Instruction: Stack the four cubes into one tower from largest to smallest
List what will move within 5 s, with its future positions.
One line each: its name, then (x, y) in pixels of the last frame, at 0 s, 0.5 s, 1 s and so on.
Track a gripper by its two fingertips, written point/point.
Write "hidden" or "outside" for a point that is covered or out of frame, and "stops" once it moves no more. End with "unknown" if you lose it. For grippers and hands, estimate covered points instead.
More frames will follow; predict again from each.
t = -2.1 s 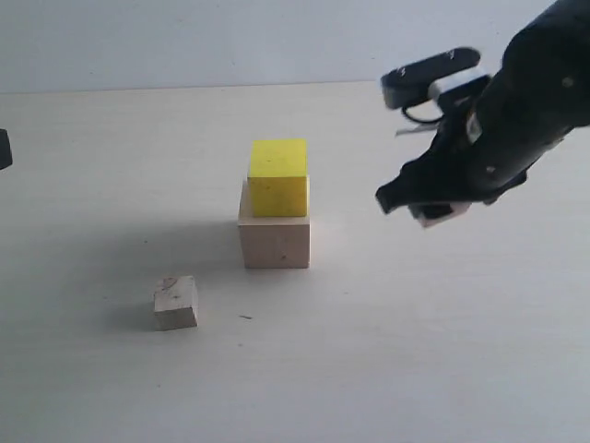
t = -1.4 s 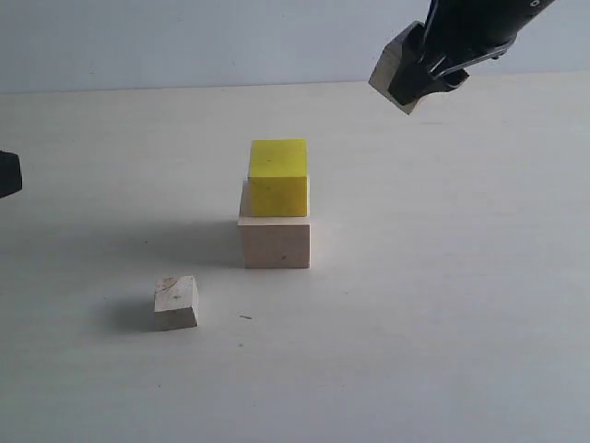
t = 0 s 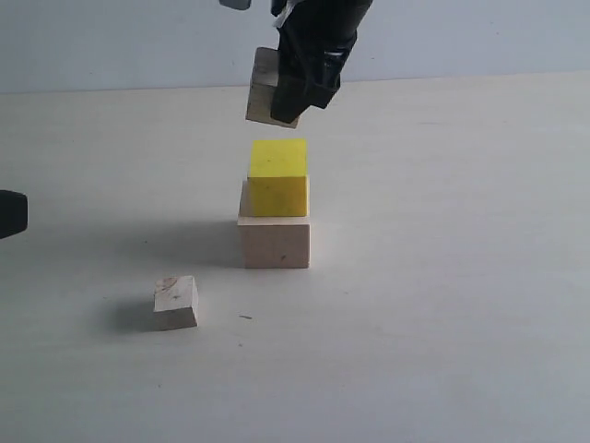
medium wooden cube: (274, 88) (286, 113) (284, 120) (284, 127) (284, 128) (280, 123) (277, 114) (276, 113) (276, 123) stops
robot's left gripper: (30, 212)/(30, 212) (30, 214)/(31, 214) (30, 213)/(30, 213) (29, 212)/(30, 213) (27, 208)/(28, 208) (27, 208)/(28, 208) (23, 196)/(24, 196) (26, 206)/(27, 206) (27, 207)/(27, 207) (27, 208)/(28, 208) (28, 212)/(29, 212)
robot's right gripper: (283, 119)/(286, 78) (293, 139)/(300, 99) (285, 151)/(286, 110) (292, 160)/(293, 120) (292, 160)/(293, 120) (287, 154)/(290, 114) (259, 130)/(269, 90) (280, 153)/(285, 112) (286, 153)/(289, 113) stops

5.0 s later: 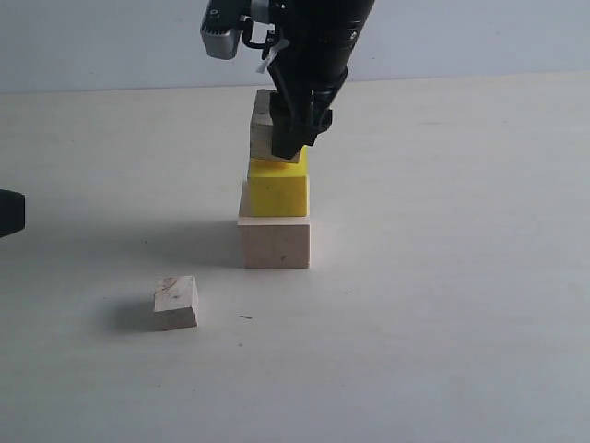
medium wooden cube: (276, 126) (275, 125) (277, 124) (282, 133) (280, 134) (279, 134) (277, 138) (275, 143) (273, 143) (273, 139) (275, 135)

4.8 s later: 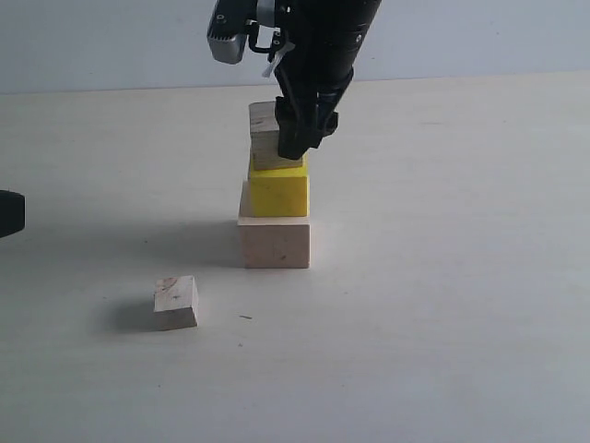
robot's left gripper: (28, 213)/(29, 213) (28, 213)/(28, 213) (28, 213)/(28, 213) (28, 213)/(28, 213) (27, 212)/(28, 212) (48, 221)/(48, 221) (104, 250)/(104, 250) (164, 281)/(165, 281) (155, 305)/(156, 305) (144, 320)/(203, 308) (132, 282)/(204, 271)
robot's right gripper: (290, 157)/(296, 113) (293, 162)/(299, 118) (291, 146)/(297, 100) (296, 102)/(307, 52) (322, 12)/(322, 11) outside (468, 120)/(468, 120) (571, 150)/(572, 150) (573, 157)/(573, 157) (575, 165)/(576, 165) (575, 167)/(576, 167)

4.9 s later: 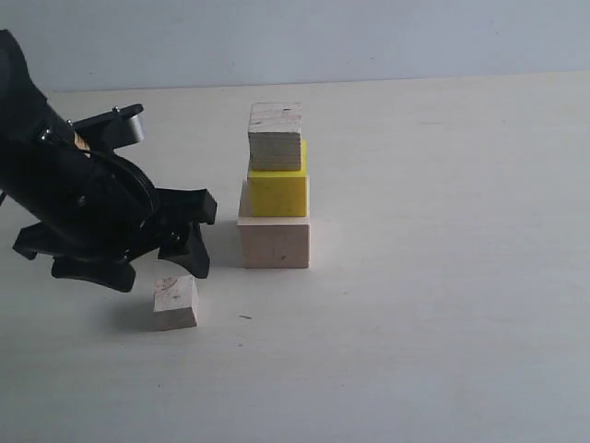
small wooden cube: (175, 303) (175, 303) (175, 303) (175, 303) (175, 303) (175, 303) (175, 303) (172, 306) (149, 269) (112, 151) (130, 50)
robot's left gripper: (140, 287)/(211, 275) (140, 290)/(211, 280) (150, 304)/(217, 295) (155, 298)/(215, 291) (155, 315)/(213, 309) (155, 314)/(214, 308) (157, 309)/(215, 303) (165, 308)/(207, 304) (150, 291)/(191, 295) (85, 131)/(123, 140) (154, 23)/(168, 32)
robot's right gripper: (575, 166)/(576, 166) (576, 168)/(576, 167) (576, 169)/(576, 168) (577, 172)/(577, 172) (577, 174)/(578, 173) (577, 174)/(578, 173) (577, 174)/(578, 173) (580, 184)/(581, 184) (581, 185)/(581, 184) outside outside

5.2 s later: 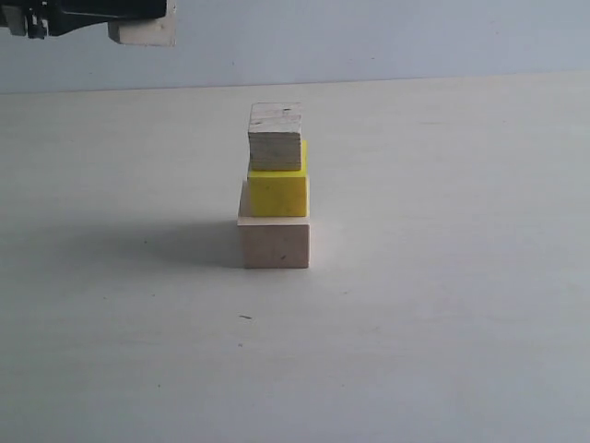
small wooden cube: (145, 19) (175, 34) (232, 2) (257, 32) (277, 65) (279, 78) (279, 84) (280, 86) (281, 88) (280, 90) (279, 93)
robot's left gripper: outside (192, 8)/(200, 29) outside (276, 5)/(281, 33) (295, 42)/(298, 71) (297, 59)/(300, 87) (298, 63)/(300, 92) stops
robot's right gripper: outside outside outside outside (588, 193)/(588, 193) stops

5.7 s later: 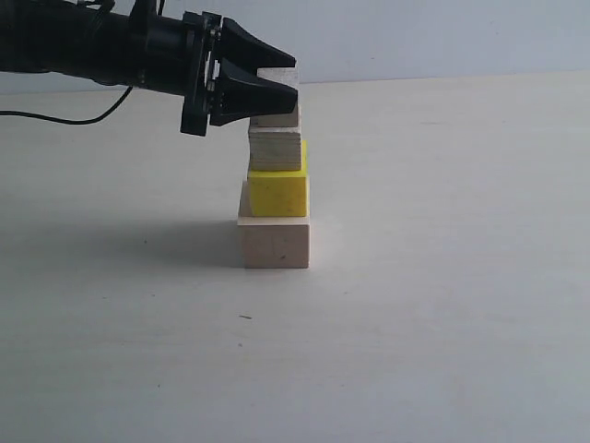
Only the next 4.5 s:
robot's left gripper: (298, 67)/(301, 100) (297, 47)/(301, 87) outside outside outside outside outside outside outside outside
robot's right gripper: (584, 196)/(585, 195) (586, 200)/(586, 200) (585, 198)/(585, 197) (565, 108)/(566, 107) outside outside outside outside outside outside

